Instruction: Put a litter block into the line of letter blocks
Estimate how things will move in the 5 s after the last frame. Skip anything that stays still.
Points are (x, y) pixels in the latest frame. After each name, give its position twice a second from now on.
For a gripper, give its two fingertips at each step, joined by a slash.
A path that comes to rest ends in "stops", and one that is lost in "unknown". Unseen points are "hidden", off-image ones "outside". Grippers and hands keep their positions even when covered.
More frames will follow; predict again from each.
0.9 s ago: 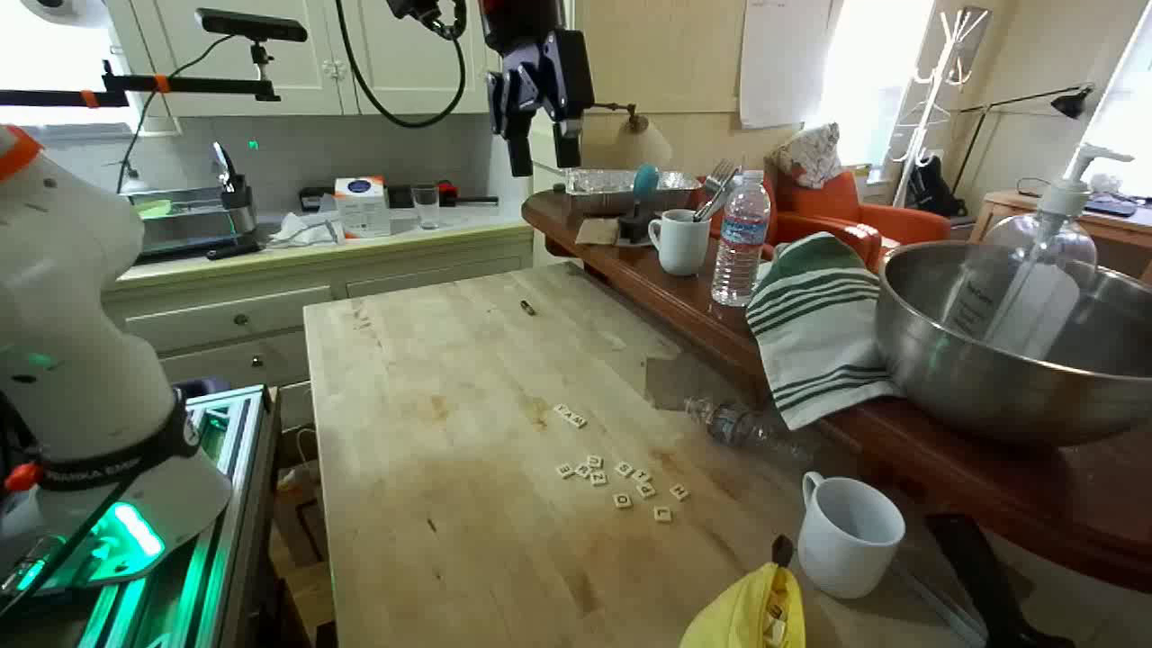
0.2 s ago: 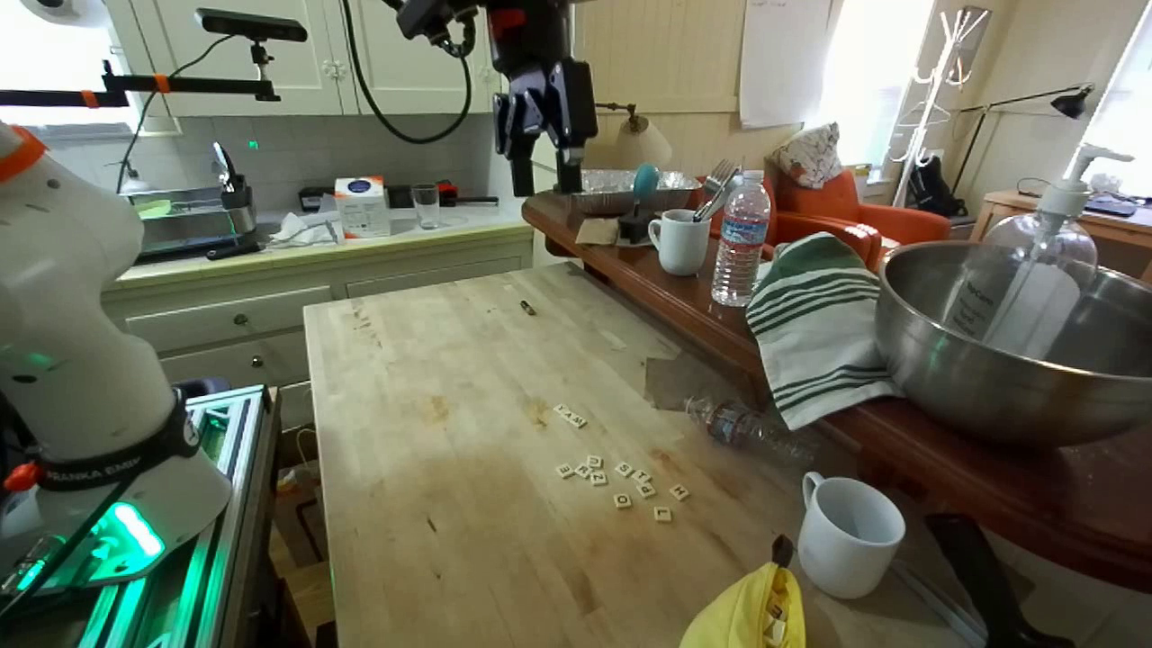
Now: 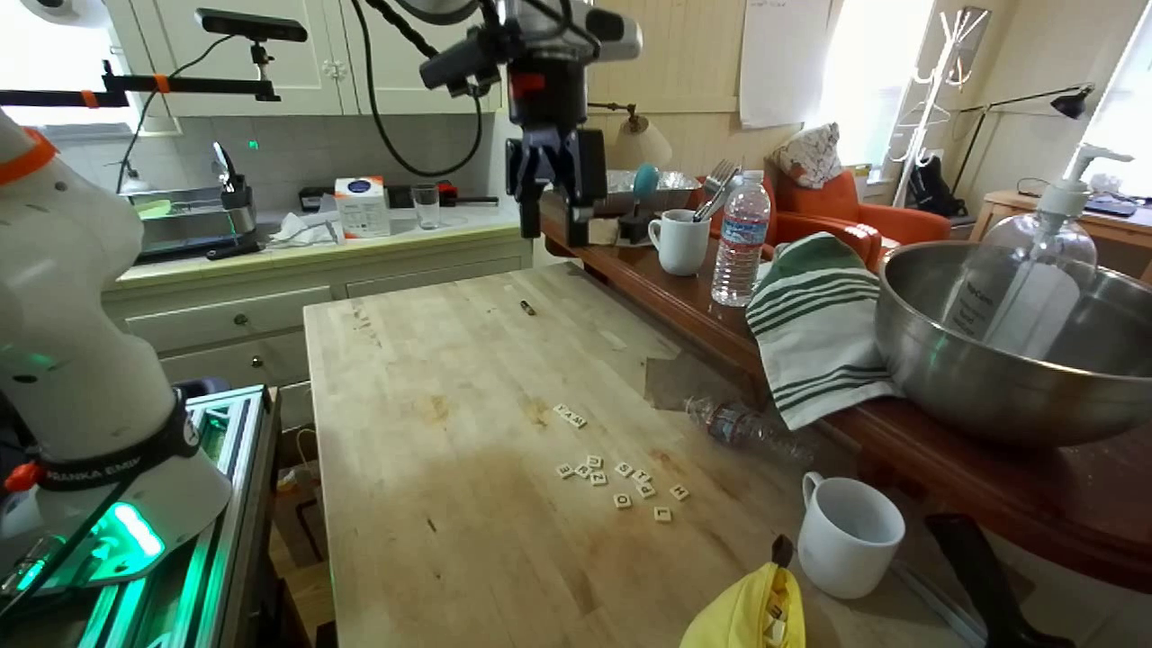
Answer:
cream letter tile: (623, 468) (623, 468) (623, 468) (623, 468) (623, 468) (623, 468) (623, 468) (623, 468) (619, 463) (614, 456) (608, 448)
gripper: (577, 251)/(533, 242) (601, 324)/(555, 298) (597, 362)/(553, 330) (595, 375)/(553, 342) (612, 417)/(582, 394) (612, 443)/(607, 439) (625, 457)/(625, 457) (627, 466)/(627, 466) (628, 467)/(627, 466) (625, 458)/(625, 458) (617, 447)/(616, 447)

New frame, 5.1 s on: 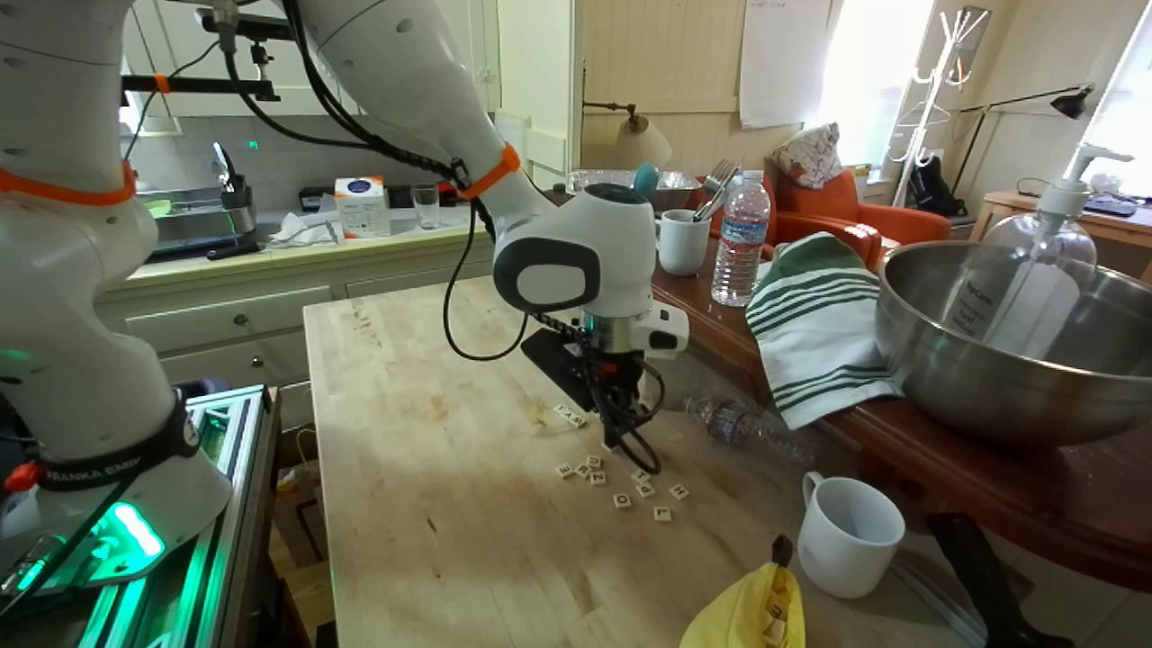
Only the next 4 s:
cream letter tile: (607, 446) (590, 435) (587, 428) stops
gripper: (613, 444)/(613, 444) (595, 435)/(595, 434) (591, 429)/(591, 428) (590, 427)/(590, 427) (588, 426)/(588, 426) (592, 421)/(591, 420) (597, 405)/(595, 403) (589, 404)/(566, 384) (580, 397)/(546, 367)

